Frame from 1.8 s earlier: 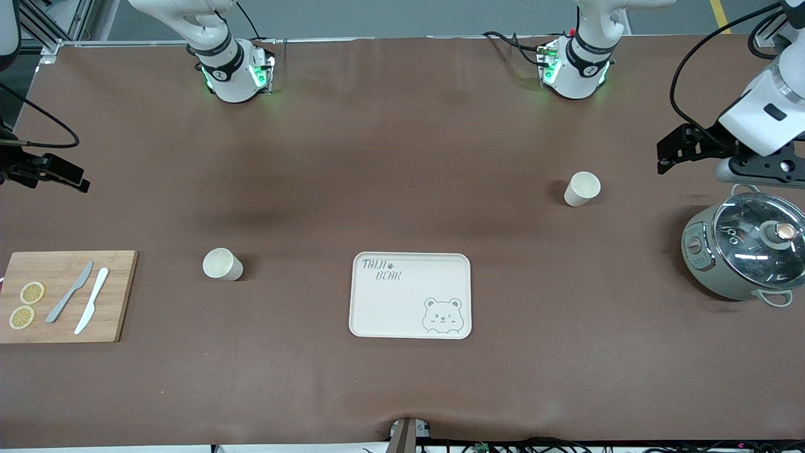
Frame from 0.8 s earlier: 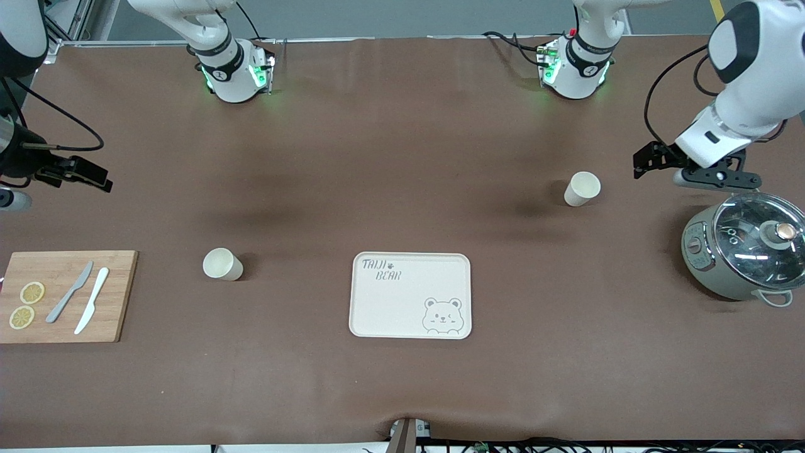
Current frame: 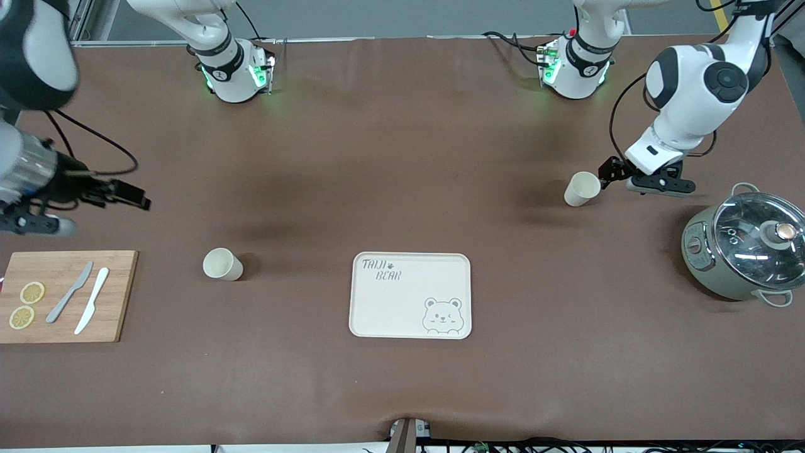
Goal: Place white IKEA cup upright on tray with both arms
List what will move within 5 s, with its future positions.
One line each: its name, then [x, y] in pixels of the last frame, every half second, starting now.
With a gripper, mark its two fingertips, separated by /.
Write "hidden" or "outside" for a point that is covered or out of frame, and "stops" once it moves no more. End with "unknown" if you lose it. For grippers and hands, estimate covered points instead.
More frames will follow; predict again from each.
white cup: [582, 189] [582, 189] [582, 189] [582, 189] [582, 189] [582, 192] [581, 201] [580, 209] [557, 225] [515, 246] [478, 263]
robot's left gripper: [605, 186]/[641, 191] [593, 192]/[627, 197] [590, 190]/[624, 195] [588, 188]/[621, 192] [584, 189]/[617, 193] [577, 190]/[609, 194] [582, 194]/[593, 196] [589, 204]/[590, 204] [569, 234]/[571, 234] [525, 249]/[527, 249] [485, 269]/[487, 269]
robot's right gripper: [107, 203]/[147, 205] [167, 245]/[205, 244] [165, 259]/[203, 256] [163, 267]/[199, 264] [170, 270]/[205, 267] [177, 270]/[212, 267] [182, 269]/[216, 265] [185, 269]/[219, 265] [187, 270]/[221, 265] stops

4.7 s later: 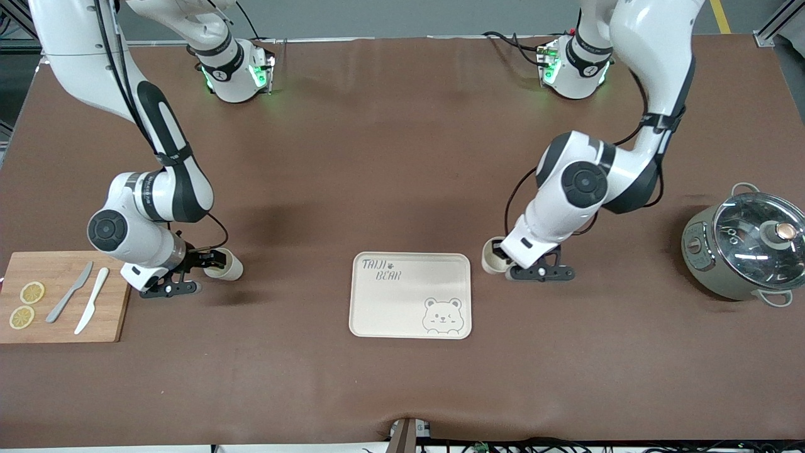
white cup: [498, 255] [462, 269] [447, 275] [444, 277] stops
white cup: [223, 264] [223, 264] [223, 263] [223, 261] [224, 259] [255, 255] [301, 258] [340, 271] [362, 281] [380, 283] [387, 282]
robot's left gripper: [509, 260]/[510, 260] [467, 273]/[468, 273] [460, 287]/[462, 287] [457, 287]/[458, 287] [448, 281]/[450, 281] [443, 283]/[462, 281] [435, 284]/[469, 279] [456, 274]/[494, 267] [520, 282]/[561, 274] [613, 290]/[656, 286] [634, 289]/[679, 286]
robot's right gripper: [189, 269]/[221, 265] [197, 269]/[217, 266] [203, 268]/[213, 267] [208, 268]/[210, 268] [210, 263]/[211, 263] [222, 260]/[224, 260] [289, 247]/[291, 247] [331, 266]/[332, 266] [355, 281]/[356, 282] [368, 279]/[369, 280] [380, 276]/[381, 277]

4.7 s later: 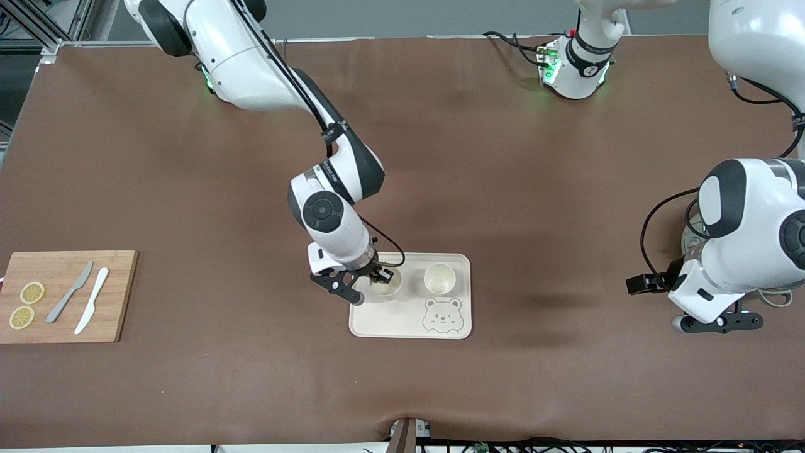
robot's left gripper: [633, 290]/[676, 287] [639, 286]/[686, 284] [647, 259]/[697, 257] [650, 205]/[701, 205] [653, 179]/[706, 181] [678, 178]/[729, 184] [668, 178]/[719, 184] [669, 172]/[720, 179] [670, 147]/[723, 154] [661, 145]/[714, 154] [670, 144]/[723, 151]
robot's right gripper: [376, 277]/[377, 278] [380, 277]/[382, 278] [380, 277]/[381, 277] [378, 277]/[382, 279] [365, 273]/[389, 285] [338, 251]/[373, 265] [252, 179]/[295, 190] [147, 155]/[190, 156] [74, 167]/[121, 165] [53, 163]/[105, 162] [31, 168]/[80, 173]

